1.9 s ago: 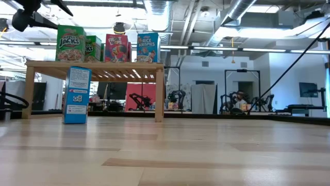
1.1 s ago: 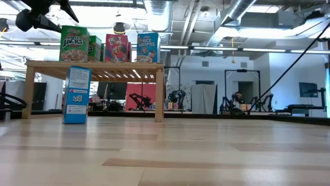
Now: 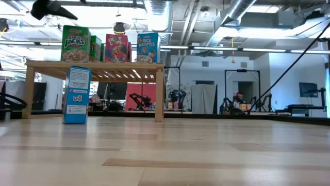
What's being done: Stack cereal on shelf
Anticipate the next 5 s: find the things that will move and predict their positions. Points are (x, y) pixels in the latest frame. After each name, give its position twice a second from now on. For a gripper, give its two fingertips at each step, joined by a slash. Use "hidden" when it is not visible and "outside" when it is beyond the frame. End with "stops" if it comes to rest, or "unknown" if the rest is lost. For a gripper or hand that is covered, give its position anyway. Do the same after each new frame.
robot's left gripper: (80, 17)/(88, 2) (69, 29)/(79, 19) (69, 29)/(79, 19) (78, 18)/(86, 6) (81, 14)/(88, 2) (81, 13)/(88, 2) (83, 10)/outside (88, 4)/outside (87, 4)/outside (87, 5)/outside (90, 8)/outside
robot's right gripper: outside outside outside outside outside outside outside outside outside/(205, 8) (231, 22)/(229, 35) (250, 36)/(244, 51)

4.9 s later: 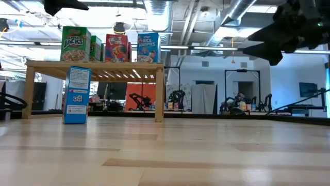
robot's left gripper: (90, 8)/outside (92, 9)/outside (89, 3)/outside outside outside outside (67, 19)/outside (63, 25)/outside (61, 22)/outside (63, 22)/outside (38, 30)/outside
robot's right gripper: (246, 35)/(242, 50) (254, 47)/(248, 60) (252, 63)/(249, 73) (253, 71)/(251, 80) stops

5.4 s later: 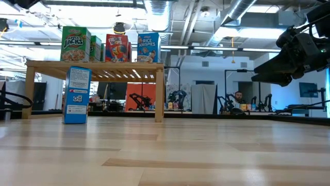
robot's left gripper: outside outside outside outside outside outside outside outside outside outside (50, 23)/(54, 9)

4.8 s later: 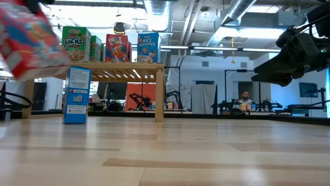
red Froot Loops cereal box: (29, 39) (50, 33) (71, 28) (91, 22) (101, 31) (102, 41) (102, 41) (104, 41) (108, 41) stops
robot's left gripper: (28, 26)/(34, 11) (66, 20)/(68, 7) (87, 3)/outside (94, 10)/(92, 4) (106, 19)/(102, 16) (110, 30)/(106, 28) (111, 31)/(107, 28) (111, 31)/(107, 28) (116, 32)/(110, 28) (119, 28)/(113, 24) (120, 14)/(115, 8)

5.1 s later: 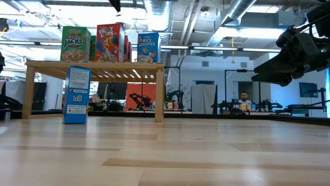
robot's left gripper: (119, 12)/(114, 5) outside outside (76, 23)/(88, 15) (74, 31)/(91, 23) (72, 32)/(91, 25) (63, 44)/(87, 41) (63, 53)/(94, 53) (60, 58)/(91, 62) (60, 60)/(91, 65) (60, 67)/(91, 73)

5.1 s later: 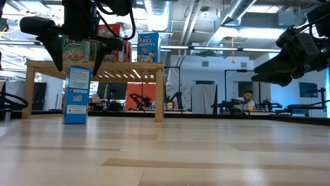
blue Rice Krispies cereal box: (77, 95) (75, 95) (69, 93) (67, 79) (81, 51) (110, 30) (130, 23) (139, 30) (143, 40) (145, 42) (147, 43)
robot's left gripper: (59, 68)/(90, 74) (60, 67)/(87, 73) (64, 69)/(80, 72) (59, 56)/(73, 58) (81, 33)/(86, 30) (108, 6)/(106, 0) (128, 4)/(125, 2) (138, 10)/(134, 10) (141, 22)/(138, 22) (143, 27)/(141, 27) (144, 29)/(140, 29)

